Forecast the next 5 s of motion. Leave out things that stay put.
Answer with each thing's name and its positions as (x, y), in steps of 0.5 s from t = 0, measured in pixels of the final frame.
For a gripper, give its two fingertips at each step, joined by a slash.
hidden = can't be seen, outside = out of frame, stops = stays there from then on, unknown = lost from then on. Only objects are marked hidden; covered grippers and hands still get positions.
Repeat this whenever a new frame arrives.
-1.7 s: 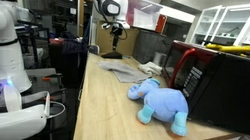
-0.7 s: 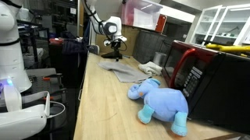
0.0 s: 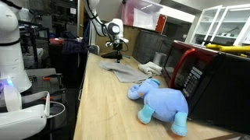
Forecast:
gripper: (119, 64)/(118, 63) (117, 63)/(117, 63) (117, 57)/(117, 57) (116, 54)/(118, 55) (126, 51)/(130, 51) (133, 59)/(139, 59) (136, 66)/(143, 67) (138, 71)/(143, 70) (141, 69)/(143, 65) (139, 69)/(139, 64) (137, 68)/(138, 63)

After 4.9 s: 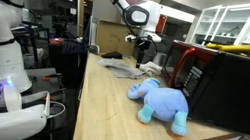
grey cloth: (121, 68) (121, 68) (121, 68) (121, 68) (121, 68) (121, 68) (121, 68) (121, 68) (121, 69) (122, 67) (120, 62)
gripper: (138, 68)/(138, 63) (134, 70)/(135, 63) (131, 74)/(131, 67) (130, 76)/(129, 68) (131, 81)/(130, 73) (131, 81)/(131, 76) (132, 76)/(132, 75) (130, 71)/(130, 70) (128, 69)/(128, 68) (125, 61)/(125, 60) (120, 53)/(119, 52)

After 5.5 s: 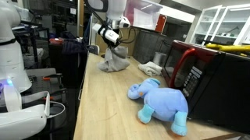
grey cloth: (114, 61) (107, 60) (105, 63) (105, 64) (105, 64) (105, 64) (105, 64) (105, 64) (105, 64) (105, 64) (109, 65)
gripper: (110, 50)/(110, 49) (101, 43)/(99, 42) (104, 40)/(97, 35) (117, 51)/(110, 44) (117, 63)/(112, 55) (112, 68)/(109, 59) (108, 72)/(106, 63) (104, 72)/(103, 63) (104, 70)/(104, 65) (106, 67)/(106, 66) (116, 64)/(116, 63)

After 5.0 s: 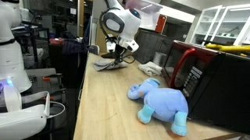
grey cloth: (109, 65) (117, 66) (120, 65) (120, 63) (116, 59) (111, 59) (105, 62) (104, 63) (102, 65) stops
gripper: (116, 64)/(116, 63) (125, 63)/(124, 62) (126, 60)/(126, 59) (120, 56)/(119, 56) (109, 52)/(108, 52) (103, 53)/(102, 53) (101, 58)/(99, 58) (101, 64)/(95, 62) (104, 53)/(93, 46) (106, 48)/(99, 41) (112, 49)/(108, 44)

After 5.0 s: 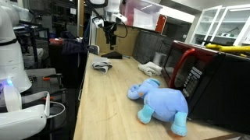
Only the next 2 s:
gripper: (112, 49)/(108, 44) (117, 45)/(116, 43) (107, 33)/(109, 35) (107, 21)/(109, 22) (107, 19)/(110, 20)

